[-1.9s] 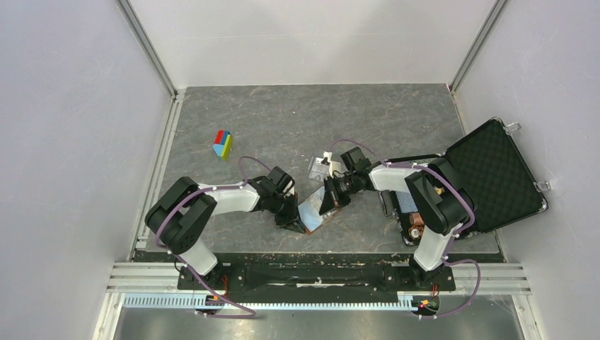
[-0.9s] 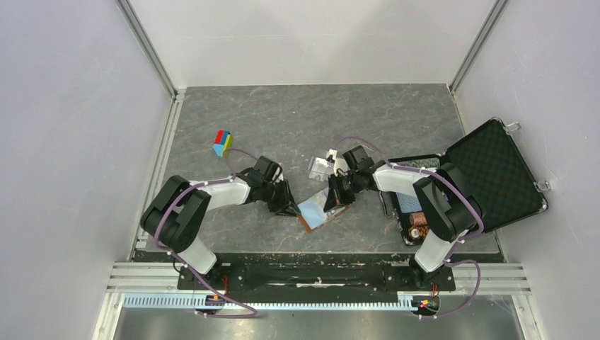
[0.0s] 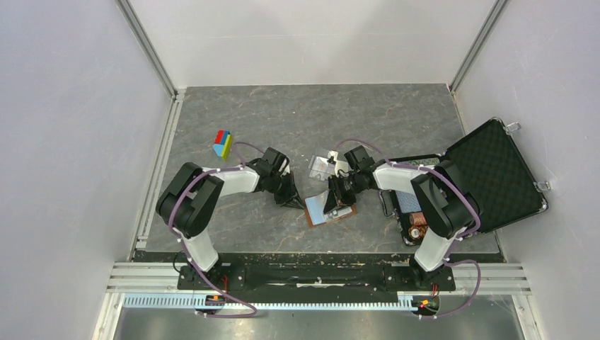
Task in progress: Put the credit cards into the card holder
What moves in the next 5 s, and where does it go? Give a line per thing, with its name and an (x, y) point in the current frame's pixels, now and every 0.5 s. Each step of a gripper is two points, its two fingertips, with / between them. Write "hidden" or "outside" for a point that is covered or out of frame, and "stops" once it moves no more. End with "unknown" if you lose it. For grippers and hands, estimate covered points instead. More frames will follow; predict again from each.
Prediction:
brown leather card holder: (330, 208) (331, 207) (331, 207) (322, 215) (316, 221) stops
robot's left gripper: (304, 206)/(304, 206) (305, 205)/(305, 205) (307, 206)/(307, 206) (305, 199)/(305, 199) (300, 202)/(300, 202) (293, 206)/(302, 204) (295, 209)/(305, 207) (289, 203)/(301, 202) (299, 204)/(305, 202) (309, 203)/(313, 202) (313, 217)/(318, 216)
robot's right gripper: (324, 212)/(326, 212) (327, 210)/(338, 208) (326, 213)/(333, 211) (313, 224)/(318, 222) (304, 213)/(316, 207) (330, 221)/(337, 218) (336, 228)/(338, 228) (336, 229)/(337, 228) (336, 229)/(336, 229) (334, 226)/(334, 226) (322, 217)/(324, 216)

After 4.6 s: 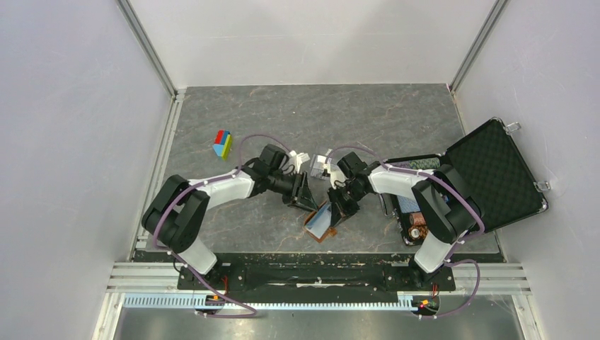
robot's left gripper: (314, 210)/(318, 209) (309, 219)/(313, 218) (307, 223)/(307, 223) (307, 223)/(307, 223) (308, 224)/(308, 224) (299, 221)/(299, 221) (292, 219)/(297, 220) (312, 209)/(314, 209) (313, 225)/(313, 225) stops
robot's right gripper: (332, 224)/(332, 224) (320, 216)/(323, 215) (323, 222)/(324, 221) (324, 230)/(325, 229) (325, 237)/(326, 237) (323, 233)/(324, 232) (322, 218)/(322, 218) (328, 230)/(329, 229) (325, 241)/(326, 240) (327, 247)/(329, 245) (324, 228)/(328, 227)

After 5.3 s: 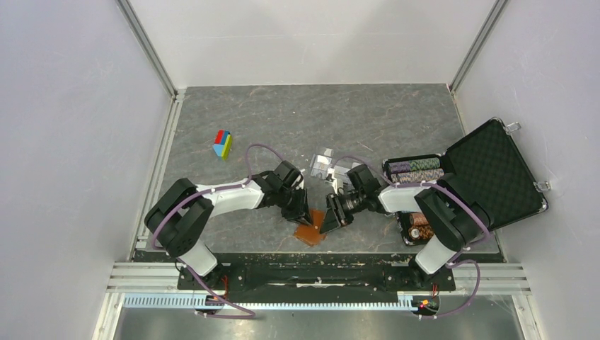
brown leather card holder: (311, 228) (309, 229) (308, 230) (309, 231) (309, 231) (309, 231) (309, 231) (308, 230) (305, 228) (302, 226) (299, 224)
robot's left gripper: (309, 223)/(312, 223) (308, 222)/(311, 222) (307, 221)/(309, 221) (303, 224)/(309, 223) (311, 237)/(318, 238) (314, 237)/(314, 237) (313, 233)/(313, 233) (311, 232)/(311, 232) (309, 230)/(309, 230) (303, 230)/(303, 230) (300, 226)/(300, 226)
robot's right gripper: (320, 232)/(323, 232) (314, 240)/(316, 239) (322, 247)/(324, 244) (310, 222)/(311, 222) (318, 228)/(318, 228) (318, 228)/(318, 228) (318, 228)/(318, 228) (317, 227)/(317, 227) (316, 227)/(316, 227) (315, 228)/(315, 228) (310, 232)/(310, 232)

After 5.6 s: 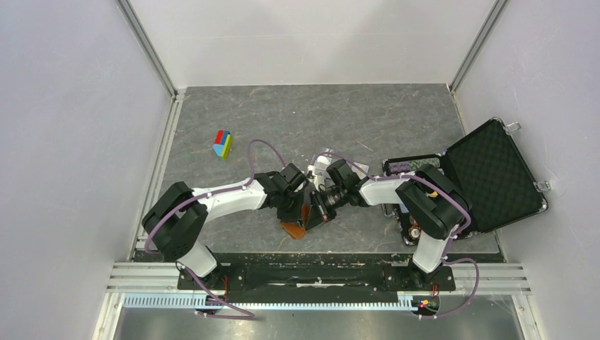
brown leather card holder: (297, 222) (297, 222) (297, 222) (296, 219) (293, 216) (291, 215) (291, 214) (289, 214) stops
robot's left gripper: (301, 225)/(301, 225) (301, 225)/(301, 225) (302, 227)/(302, 227) (300, 221)/(300, 221) (295, 218)/(295, 218) (295, 215)/(295, 215) (293, 213)/(293, 213) (294, 212)/(294, 212) (293, 211)/(293, 211) stops
robot's right gripper: (305, 230)/(305, 230) (306, 227)/(306, 227) (308, 232)/(308, 232) (311, 221)/(311, 221) (307, 205)/(307, 205) (302, 212)/(302, 212) stops

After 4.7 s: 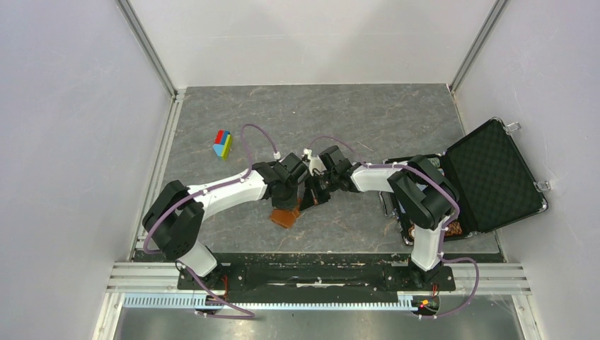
robot's left gripper: (291, 208)/(291, 208) (288, 211)/(288, 211) (287, 211)/(287, 211) (286, 212)/(286, 212) (285, 213)/(285, 213) (285, 213)/(286, 213) (271, 200)/(285, 196) (265, 201)/(281, 193) (263, 187)/(279, 174) (250, 165)/(270, 154) (228, 158)/(253, 153)
robot's right gripper: (300, 209)/(300, 209) (300, 213)/(300, 213) (295, 207)/(295, 207) (290, 211)/(290, 211) (289, 212)/(289, 212) (289, 211)/(289, 211) (287, 210)/(287, 210) (284, 203)/(284, 203) (287, 193)/(296, 189) (322, 165)/(343, 161) (357, 165)/(381, 162)

